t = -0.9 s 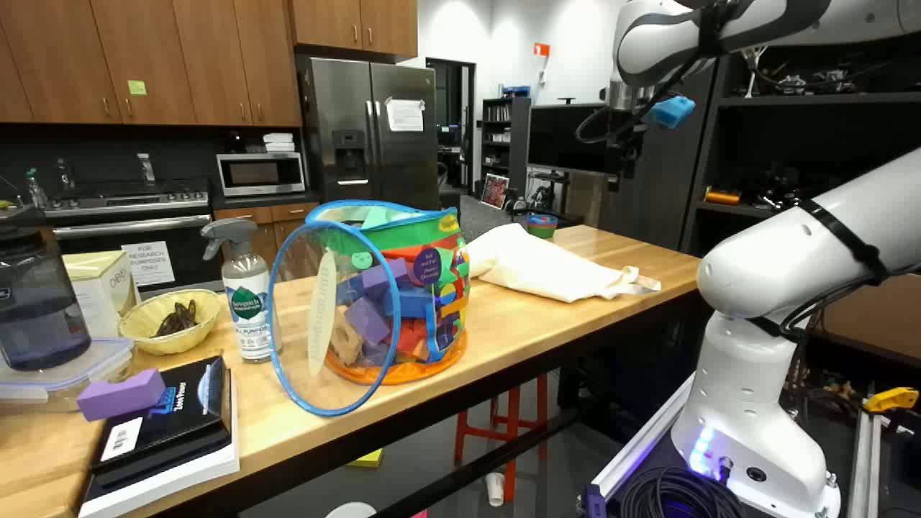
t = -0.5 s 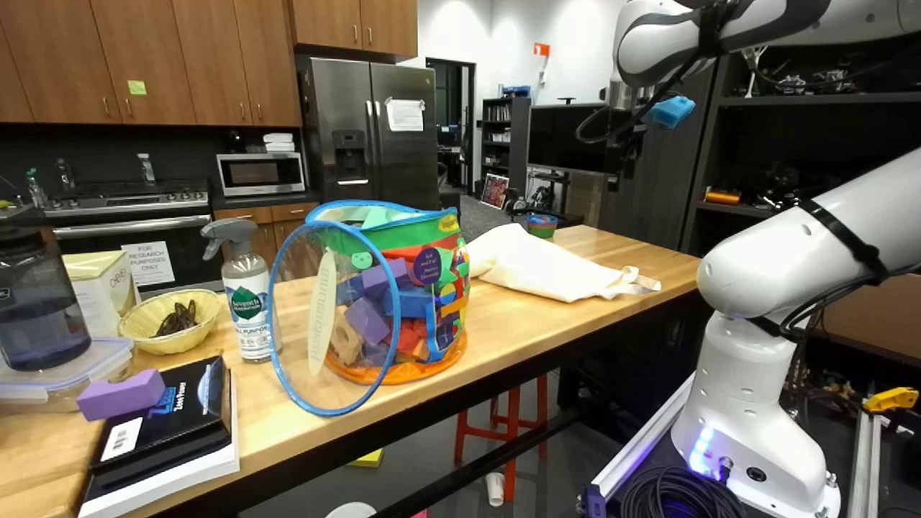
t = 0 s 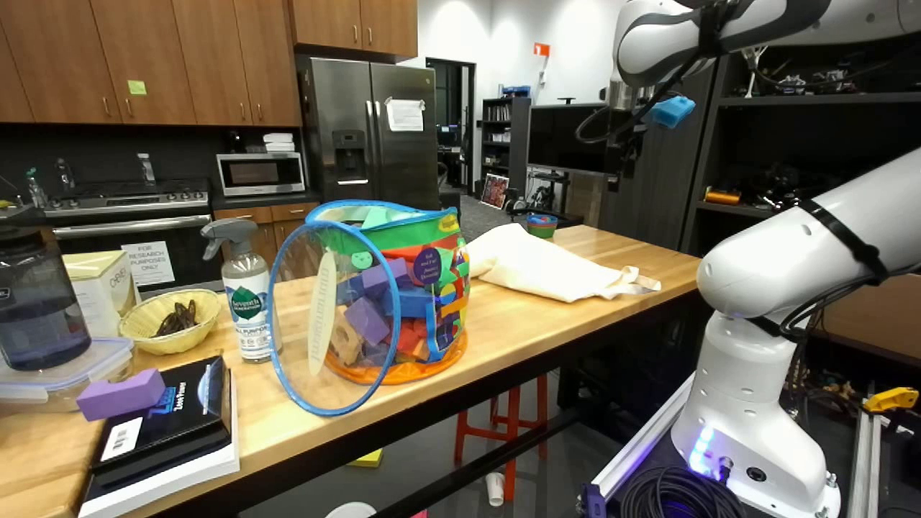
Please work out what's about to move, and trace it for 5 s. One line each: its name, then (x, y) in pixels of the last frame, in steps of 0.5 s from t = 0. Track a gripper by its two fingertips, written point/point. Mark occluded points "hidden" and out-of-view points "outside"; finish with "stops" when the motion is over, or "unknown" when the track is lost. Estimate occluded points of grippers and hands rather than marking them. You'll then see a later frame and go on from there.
gripper: (627, 180)/(613, 192) (627, 180)/(613, 192) (627, 180)/(613, 192) (625, 180)/(611, 192) (606, 187)/(593, 202) (586, 205)/(574, 222) (573, 221)/(562, 239) (579, 246)/(568, 263) (580, 249)/(569, 265) (582, 257)/(570, 274) (580, 271)/(573, 281)

